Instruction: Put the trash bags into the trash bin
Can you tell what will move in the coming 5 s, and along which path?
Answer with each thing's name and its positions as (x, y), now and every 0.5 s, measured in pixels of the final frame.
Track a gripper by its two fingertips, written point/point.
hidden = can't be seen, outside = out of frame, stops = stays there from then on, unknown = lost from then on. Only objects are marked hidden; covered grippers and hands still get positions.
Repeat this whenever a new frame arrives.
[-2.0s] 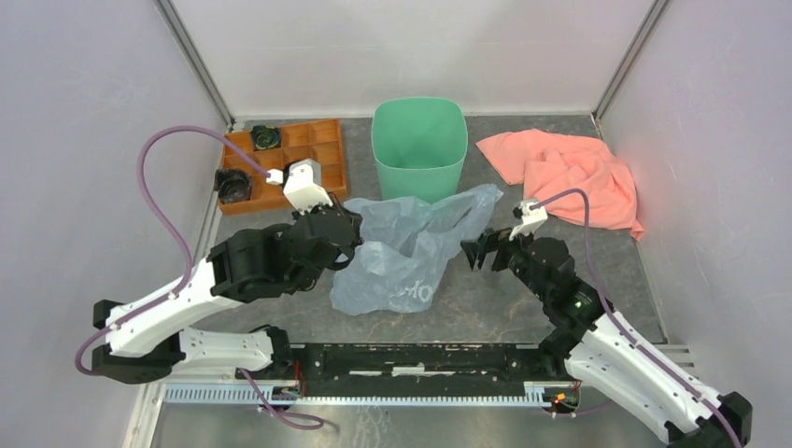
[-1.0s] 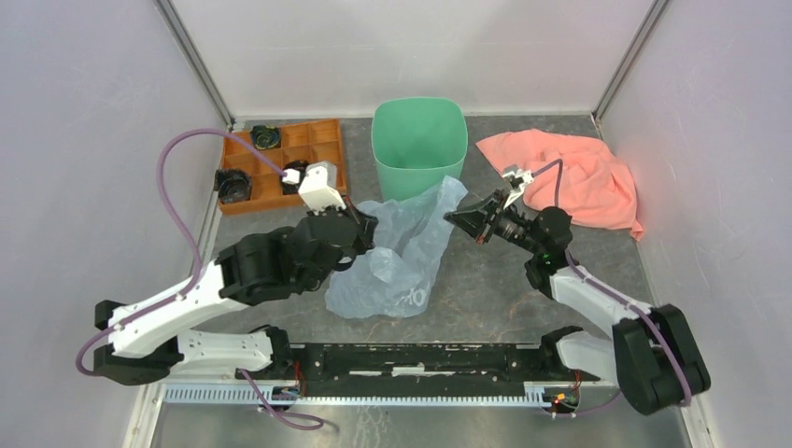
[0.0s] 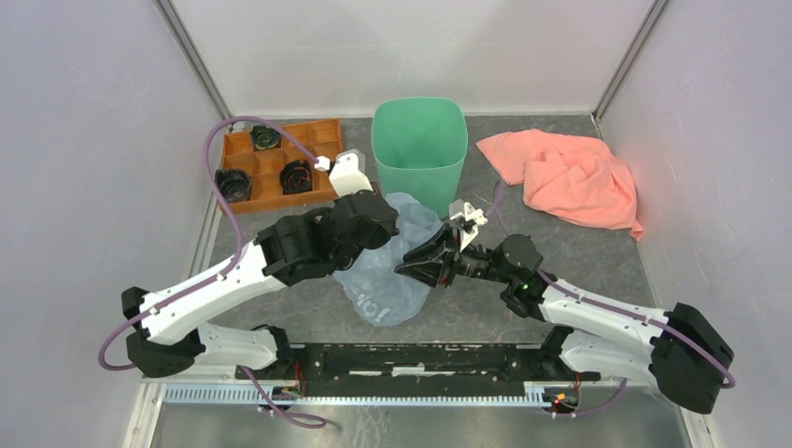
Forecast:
translucent blue trash bag: (390, 259) (390, 259) (396, 250) (448, 239) (526, 226) (496, 146) (410, 120) (420, 177) (415, 176) (419, 176) (424, 178)
green trash bin: (420, 158) (420, 158) (420, 158) (420, 158) (419, 159) (415, 167) (407, 208) (402, 213) stops
robot's left gripper: (395, 212)/(395, 212) (400, 212)/(400, 212) (399, 214)/(401, 213) (346, 179)/(384, 169) (363, 136)/(385, 132) (370, 161)/(370, 161) (359, 199)/(359, 199) (355, 206)/(357, 205) (337, 198)/(367, 192) (369, 190)/(378, 190) (405, 214)/(419, 216)
robot's right gripper: (395, 266)/(396, 259) (385, 270)/(392, 245) (387, 239)/(387, 239) (460, 230)/(460, 230) (521, 198)/(521, 198) (501, 87)/(501, 87) (404, 99)/(404, 99) (442, 154)/(442, 154) (425, 130)/(425, 130) (408, 144)/(408, 144) (412, 136)/(412, 136)

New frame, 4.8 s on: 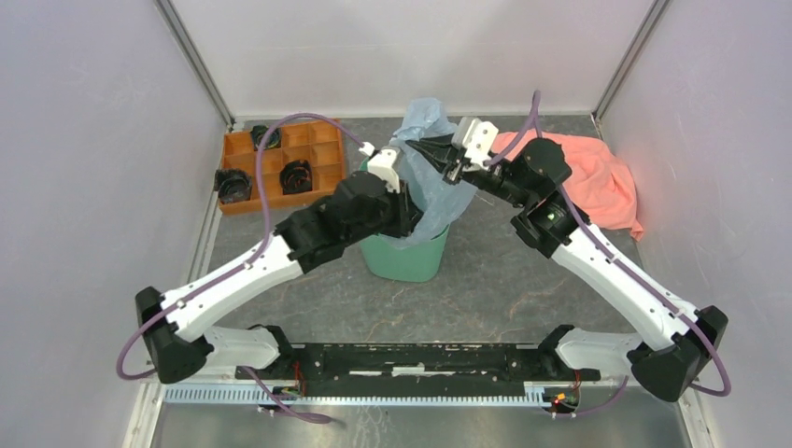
translucent blue trash bag: (424, 177) (423, 179) (422, 179) (418, 181) (410, 191) (407, 199) stops
robot's left gripper: (418, 213)/(422, 214) (378, 199)/(404, 205) (433, 224)/(442, 227) (411, 219)/(427, 223) (346, 199)/(376, 202) (368, 155)/(406, 152) (382, 204)/(404, 205) (341, 175)/(377, 174) (383, 213)/(403, 214) (394, 220)/(403, 220) (394, 219)/(394, 219)
robot's right gripper: (409, 137)/(409, 137) (412, 149)/(412, 149) (406, 151)/(406, 151) (403, 161)/(403, 161) (412, 215)/(412, 215) (419, 242)/(419, 242) (414, 238)/(414, 238) (412, 225)/(412, 225) (402, 226)/(402, 226) (402, 222)/(402, 222) (401, 231)/(412, 213)

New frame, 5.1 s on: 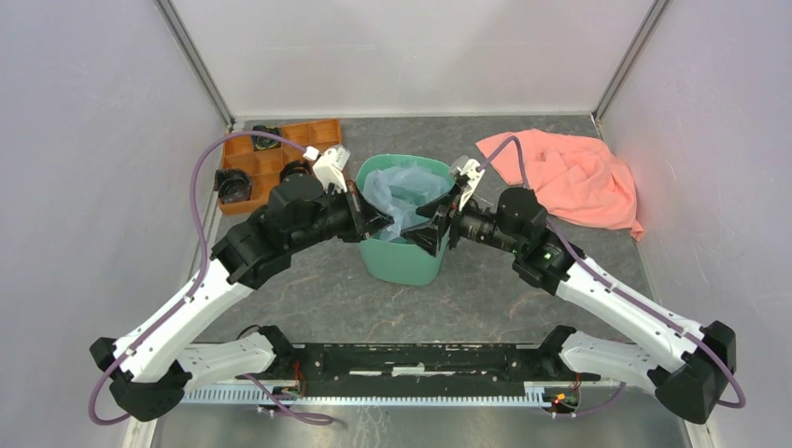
robot's left gripper: (393, 219)/(393, 219) (384, 224)/(384, 224) (380, 222)/(380, 222) (358, 219)/(358, 219) (307, 220)/(307, 220) (282, 220)/(282, 220) (320, 227)/(320, 227) (312, 224)/(312, 224) (285, 223)/(310, 219) (313, 242)/(340, 230) (333, 229)/(351, 220)
robot's right gripper: (402, 230)/(416, 210) (389, 192)/(414, 172) (380, 182)/(410, 163) (407, 175)/(407, 175) (469, 188)/(469, 188) (502, 206)/(502, 206) (479, 207)/(479, 207) (491, 183)/(498, 181) (490, 203)/(528, 193) (467, 205)/(491, 211) (470, 198)/(483, 207)

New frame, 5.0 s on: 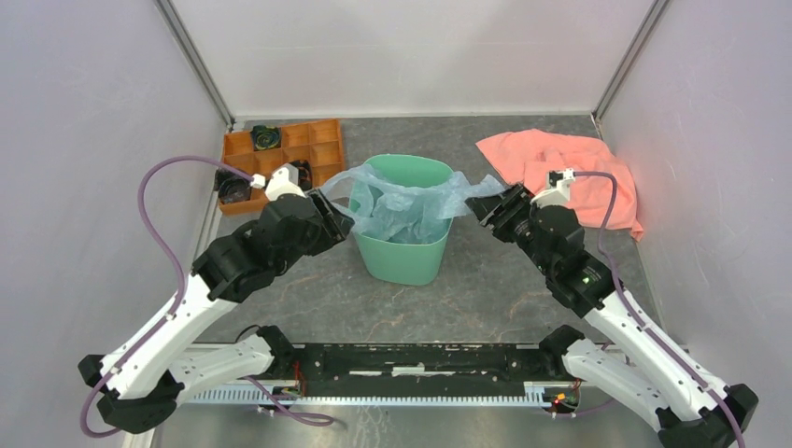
robot's left gripper: (334, 228)/(351, 220) (336, 220)/(336, 220) (325, 252)/(325, 252) (322, 250)/(322, 250) (325, 249)/(326, 249) (279, 263)/(313, 256) (290, 223)/(331, 228) (299, 206)/(324, 209) (307, 201)/(321, 203) (314, 200)/(319, 200) (316, 194)/(316, 194)
robot's right gripper: (470, 198)/(483, 207) (475, 213)/(475, 213) (481, 234)/(481, 234) (475, 248)/(475, 248) (468, 237)/(470, 236) (480, 247)/(511, 233) (474, 222)/(504, 196) (461, 203)/(474, 188) (461, 222)/(479, 198) (451, 220)/(467, 197) (470, 187)/(470, 187)

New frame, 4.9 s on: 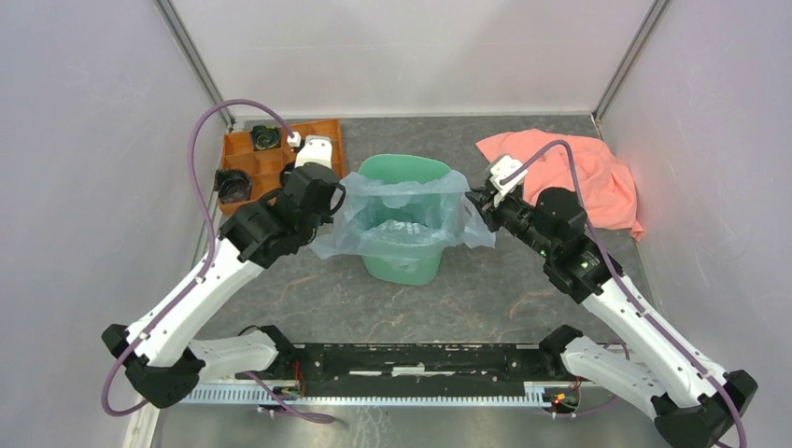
robot's left gripper: (316, 198)/(316, 198) (322, 181)/(322, 181) (328, 162)/(328, 162) (342, 156)/(342, 156) (336, 151)/(336, 151) (349, 163)/(349, 163) (345, 182)/(345, 182) (342, 197)/(342, 197) (313, 190)/(323, 188) (295, 224)/(324, 215) (330, 236)/(350, 228)
robot's right gripper: (468, 190)/(469, 189) (463, 181)/(463, 181) (466, 173)/(466, 173) (465, 173)/(467, 172) (457, 177)/(459, 176) (460, 181)/(464, 180) (458, 184)/(461, 183) (460, 190)/(464, 189) (468, 206)/(493, 202) (467, 219)/(497, 214) (461, 219)/(489, 213)

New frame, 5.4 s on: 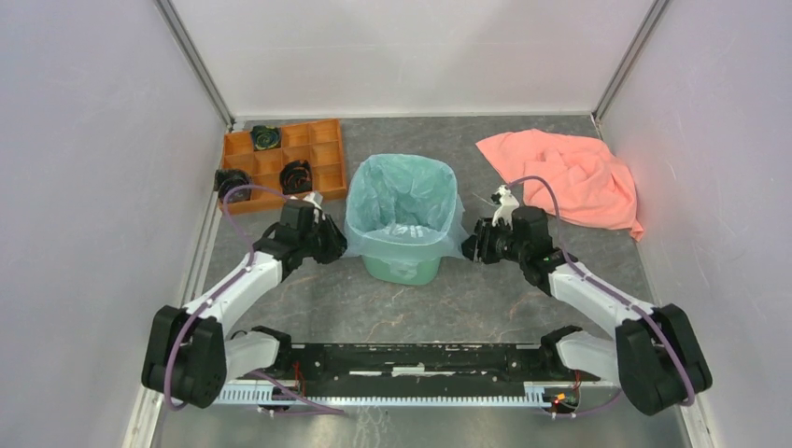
robot's left gripper: (352, 251)/(355, 249) (363, 265)/(363, 265) (360, 271)/(362, 270) (358, 274)/(362, 271) (356, 274)/(361, 271) (355, 276)/(360, 273) (355, 276)/(360, 274) (354, 276)/(360, 273) (354, 275)/(360, 272) (351, 277)/(358, 273) (348, 277)/(355, 273)
robot's right gripper: (457, 248)/(466, 247) (451, 257)/(457, 257) (465, 246)/(495, 242) (434, 159)/(466, 143) (390, 223)/(399, 213) (399, 238)/(401, 236) (400, 222)/(407, 215) (408, 245)/(408, 245) (400, 249)/(400, 249) (390, 247)/(400, 236) (385, 228)/(404, 208)

